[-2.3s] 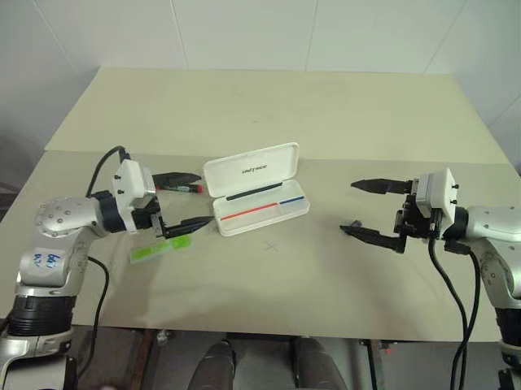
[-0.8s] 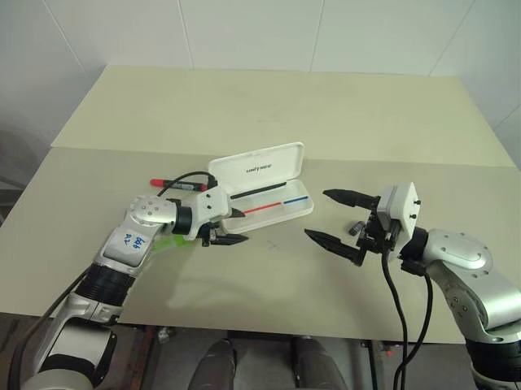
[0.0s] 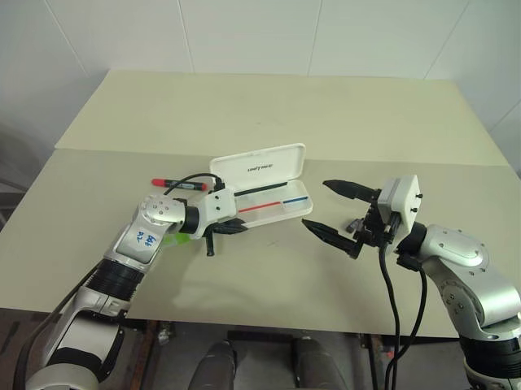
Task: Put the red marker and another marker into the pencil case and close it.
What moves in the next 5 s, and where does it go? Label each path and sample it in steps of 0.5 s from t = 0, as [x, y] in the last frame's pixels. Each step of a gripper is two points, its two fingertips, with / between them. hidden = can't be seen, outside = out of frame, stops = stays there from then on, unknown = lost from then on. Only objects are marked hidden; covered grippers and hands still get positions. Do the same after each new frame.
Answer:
white pencil case: [261, 188] [270, 201] [280, 219] [282, 224] [282, 224] [282, 224] [282, 224] [282, 224] [278, 224] [275, 222] [274, 222]
left gripper: [245, 222]/[248, 228] [245, 235]/[248, 241] [250, 252]/[252, 258] [253, 255]/[252, 272] [247, 248]/[245, 275] [206, 213]/[213, 250] [163, 188]/[180, 222] [154, 171]/[168, 203] [165, 170]/[177, 199] [177, 171]/[189, 198] [183, 169]/[193, 190]
right gripper: [322, 182]/[301, 219] [330, 185]/[308, 222] [348, 205]/[330, 244] [349, 205]/[333, 246] [343, 201]/[327, 241] [336, 192]/[321, 234] [331, 180]/[315, 223] [326, 176]/[309, 216] [323, 172]/[304, 212] [322, 169]/[302, 208] [323, 168]/[301, 207]

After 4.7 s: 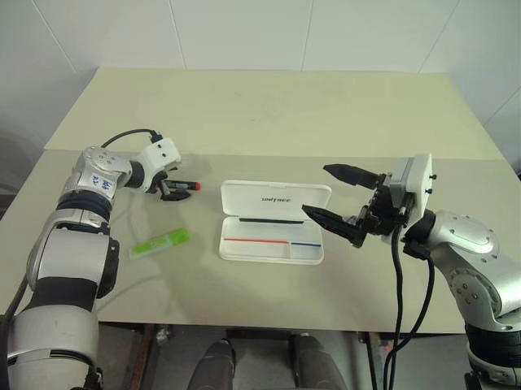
red and black marker: [174, 184] [181, 180] [187, 176] [202, 186] [227, 205] [252, 224] [269, 220] [275, 224] [278, 225] [274, 224] [272, 224]
left gripper: [178, 170]/[191, 195] [185, 169]/[194, 186] [192, 168]/[196, 177] [209, 178]/[211, 186] [236, 198]/[236, 207] [262, 217]/[261, 228] [281, 210]/[278, 230] [288, 208]/[284, 241] [292, 212]/[286, 247] [284, 221]/[279, 252] [250, 224]/[248, 255]
right gripper: [322, 167]/[301, 206] [323, 168]/[301, 207] [323, 169]/[300, 208] [330, 171]/[307, 211] [340, 175]/[316, 216] [349, 180]/[325, 221] [347, 177]/[321, 218] [345, 175]/[318, 216] [341, 173]/[315, 214] [338, 172]/[312, 213] [334, 179]/[312, 222]

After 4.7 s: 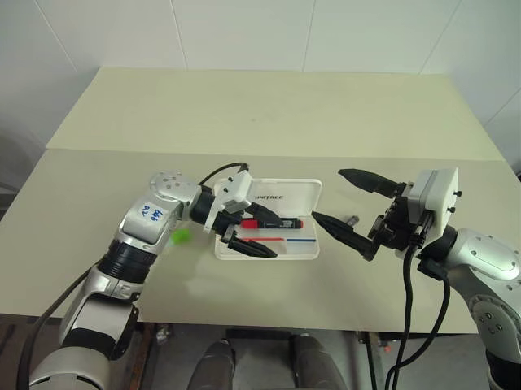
green highlighter: [162, 241] [160, 243] [158, 245] [159, 245] [165, 242] [171, 240] [189, 220] [212, 222] [234, 242] [245, 242] [252, 245]
left gripper: [282, 223]/[278, 255] [229, 224]/[228, 255] [175, 225]/[178, 256] [143, 239]/[148, 266] [149, 241]/[155, 262] [155, 243]/[162, 258] [172, 225]/[179, 237] [194, 223]/[199, 237] [217, 236]/[217, 253] [229, 232]/[228, 251] [237, 233]/[234, 255]
right gripper: [338, 171]/[311, 213] [331, 183]/[312, 228] [324, 195]/[314, 243] [320, 196]/[313, 244] [319, 191]/[309, 238] [319, 185]/[304, 232] [319, 185]/[303, 230] [319, 187]/[303, 232] [319, 192]/[304, 236] [324, 202]/[310, 248] [330, 208]/[316, 255]

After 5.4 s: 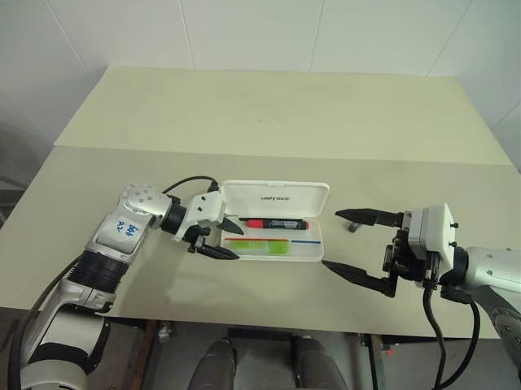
small dark gray eraser: [357, 225] [357, 225] [357, 225] [357, 225] [357, 225] [356, 225] [353, 224] [349, 218] [349, 212] [347, 210] [330, 229]
left gripper: [244, 234]/[239, 258] [250, 221]/[246, 252] [255, 216]/[252, 248] [255, 202]/[256, 235] [256, 204]/[257, 236] [256, 204]/[257, 236] [256, 205]/[258, 236] [257, 205]/[260, 237] [258, 205]/[260, 238] [259, 207]/[260, 241] [259, 216]/[258, 251]
right gripper: [335, 213]/[322, 261] [328, 212]/[315, 259] [340, 208]/[322, 243] [358, 207]/[334, 228] [372, 205]/[343, 220] [365, 207]/[339, 225] [364, 210]/[337, 223] [355, 219]/[344, 223] [355, 212]/[344, 217] [354, 210]/[344, 215] [336, 228]/[330, 234]

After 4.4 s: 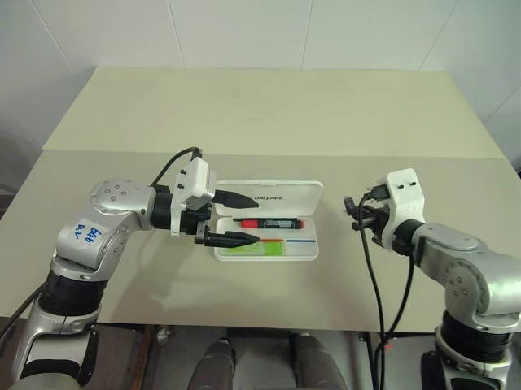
small dark gray eraser: [350, 206] [333, 225] [316, 244] [303, 243] [298, 246] [296, 249] [296, 249] [296, 249] [296, 249] hidden hidden
left gripper: [259, 206]/[260, 239] [259, 214]/[258, 249] [259, 223]/[256, 259] [259, 225]/[256, 261] [259, 224]/[257, 259] [254, 223]/[254, 257] [247, 221]/[247, 254] [235, 214]/[237, 247] [241, 215]/[243, 248] [247, 225]/[247, 258] [248, 220]/[248, 254]
right gripper: [357, 206]/[347, 211] [340, 224]/[333, 230] [323, 242]/[319, 250] [311, 239]/[310, 248] [307, 241]/[307, 251] [316, 234]/[316, 255] [333, 227]/[332, 253] [324, 212]/[319, 237] [287, 241]/[287, 244] [273, 244]/[273, 247] [280, 252]/[280, 255]

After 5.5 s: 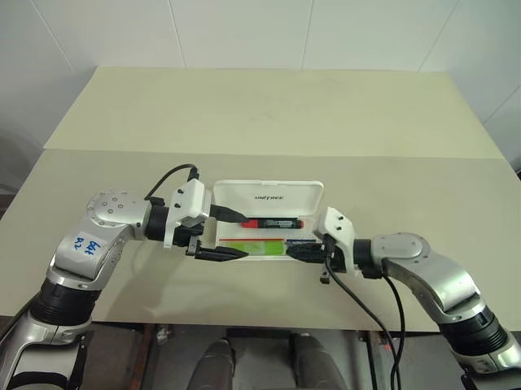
white pencil case: [268, 220] [268, 220] [268, 220] [268, 220] [268, 220] [268, 220] [268, 223] [268, 230] [267, 235] stops
left gripper: [249, 220]/[249, 254] [251, 220]/[250, 255] [250, 220]/[249, 255] [231, 204]/[234, 236] [221, 195]/[223, 212] [209, 178]/[210, 181] [203, 165]/[204, 168] [221, 192]/[221, 195] [232, 225]/[231, 229] [244, 249]/[242, 252] [259, 246]/[257, 249]
right gripper: [286, 250]/[286, 253] [295, 254]/[295, 258] [318, 243]/[318, 246] [324, 196]/[314, 228] [322, 188]/[311, 227] [318, 189]/[307, 229] [316, 191]/[304, 231] [315, 192]/[302, 231] [314, 189]/[300, 228] [316, 203]/[304, 244] [332, 223]/[325, 264]

